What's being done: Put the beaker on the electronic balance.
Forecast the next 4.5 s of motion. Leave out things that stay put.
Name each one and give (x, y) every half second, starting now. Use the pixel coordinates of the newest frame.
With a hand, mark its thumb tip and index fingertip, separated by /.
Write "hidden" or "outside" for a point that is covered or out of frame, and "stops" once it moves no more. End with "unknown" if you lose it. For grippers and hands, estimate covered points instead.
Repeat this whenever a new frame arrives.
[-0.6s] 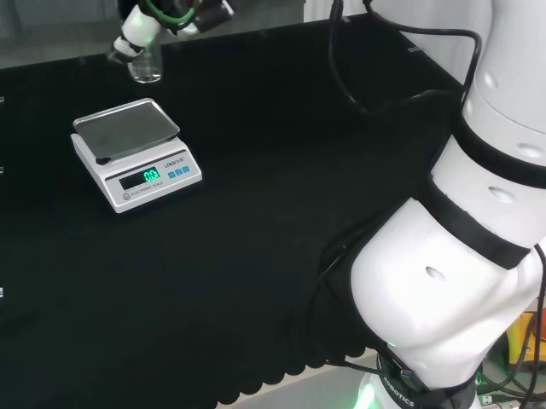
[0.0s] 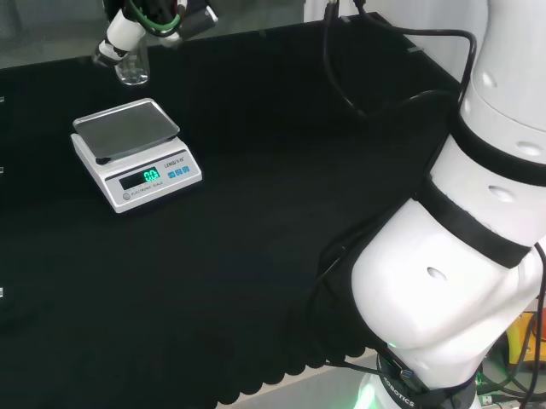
clear glass beaker: (131, 63) (112, 68) (94, 65) (81, 33) (68, 2) (79, 27) (126, 99) (134, 106) (142, 114) (148, 120)
robot hand: (100, 61)/(145, 46) (81, 66)/(126, 51) (67, 70)/(111, 55) outside outside (55, 22)/(94, 14) (104, 99)/(141, 87) (110, 106)/(148, 92) (117, 113)/(155, 97) (122, 119)/(160, 101)

